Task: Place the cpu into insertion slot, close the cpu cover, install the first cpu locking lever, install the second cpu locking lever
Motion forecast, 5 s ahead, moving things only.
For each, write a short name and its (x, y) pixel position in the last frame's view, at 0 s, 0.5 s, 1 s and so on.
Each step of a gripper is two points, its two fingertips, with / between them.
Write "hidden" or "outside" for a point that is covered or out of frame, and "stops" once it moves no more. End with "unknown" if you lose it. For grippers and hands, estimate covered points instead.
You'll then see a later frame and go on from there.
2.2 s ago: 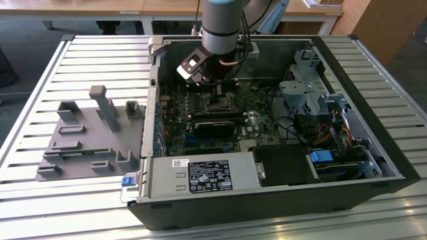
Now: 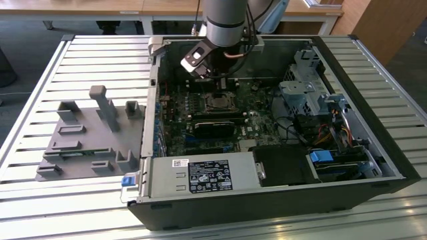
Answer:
gripper: (220, 109)/(220, 109) (221, 109)/(221, 109) (222, 109)/(222, 108) (223, 108)/(223, 108) (223, 108)/(223, 108) (223, 108)/(223, 108) (223, 107)/(223, 107) (223, 106)/(223, 105) (223, 103)/(223, 102) (224, 98)/(224, 98) (224, 97)/(224, 97)

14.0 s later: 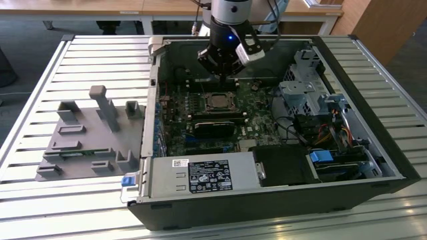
gripper: (224, 97)/(223, 97) (223, 96)/(223, 96) (221, 96)/(221, 96) (217, 97)/(217, 97) (213, 97)/(213, 97) (209, 98)/(209, 98) (206, 98)/(205, 98) (202, 98)/(202, 98) (201, 98)/(201, 98) (199, 97)/(199, 97) (197, 96)/(197, 96)

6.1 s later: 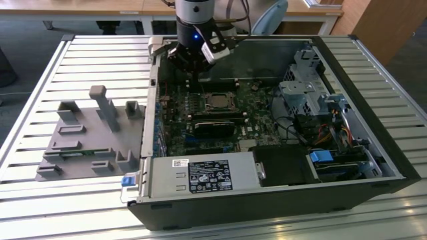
metal CPU locking lever: (202, 86) (202, 86) (202, 86) (202, 86) (205, 86) (208, 86) (212, 87) stops
gripper: (196, 95)/(196, 95) (196, 95)/(196, 95) (196, 94)/(196, 94) (196, 93)/(196, 94) (199, 93)/(199, 93) (204, 93)/(203, 93) (210, 92)/(209, 92) (214, 92)/(214, 92) stops

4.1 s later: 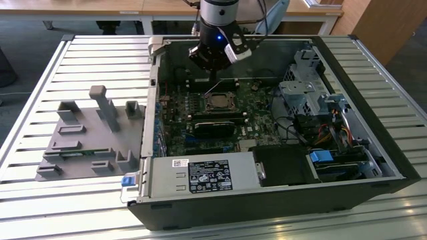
gripper: (213, 90)/(213, 90) (214, 90)/(214, 90) (215, 91)/(215, 91) (217, 92)/(217, 92) (218, 93)/(218, 93) (219, 93)/(219, 93) (221, 93)/(220, 93) (222, 94)/(222, 94) (224, 96)/(223, 96) stops

